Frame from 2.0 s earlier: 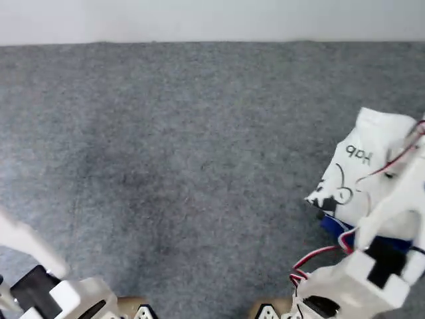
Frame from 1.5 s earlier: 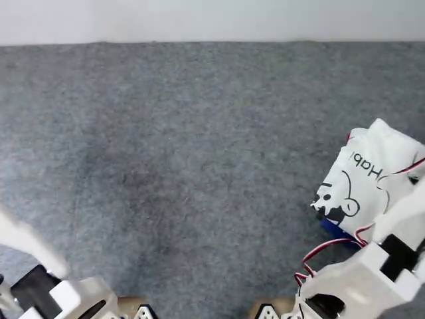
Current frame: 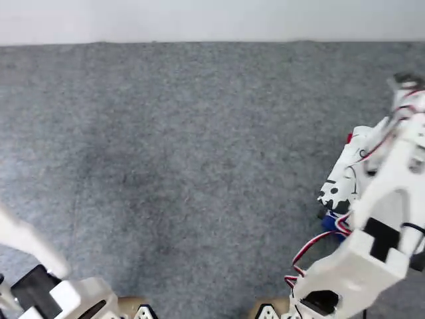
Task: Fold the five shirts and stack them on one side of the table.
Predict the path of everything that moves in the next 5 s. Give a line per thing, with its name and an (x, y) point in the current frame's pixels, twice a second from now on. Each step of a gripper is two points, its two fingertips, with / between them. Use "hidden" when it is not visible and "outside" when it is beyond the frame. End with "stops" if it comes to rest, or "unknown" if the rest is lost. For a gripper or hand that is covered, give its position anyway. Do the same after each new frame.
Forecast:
left gripper: outside outside outside outside outside outside outside (54, 167)/(45, 170) (92, 169)/(83, 171) (116, 186)/(108, 187) (125, 195)/(117, 196)
right gripper: (388, 177)/(375, 171) (365, 186)/(356, 182) (371, 167)/(363, 163) (381, 154)/(372, 150) (408, 200)/(400, 195) (394, 203)/(386, 198) (377, 208)/(368, 204) (351, 208)/(342, 205) (323, 204)/(315, 201) (300, 219)/(292, 218) (298, 232)/(290, 232)

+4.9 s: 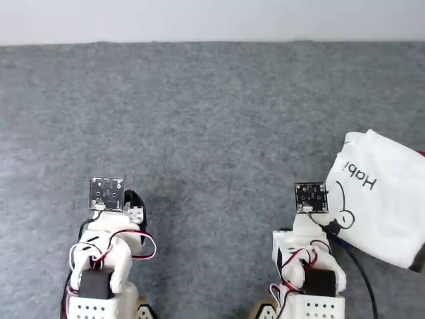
left gripper: (129, 191)/(122, 191) (107, 212)/(100, 213) (113, 218)/(106, 219) (122, 217)/(115, 217) stops

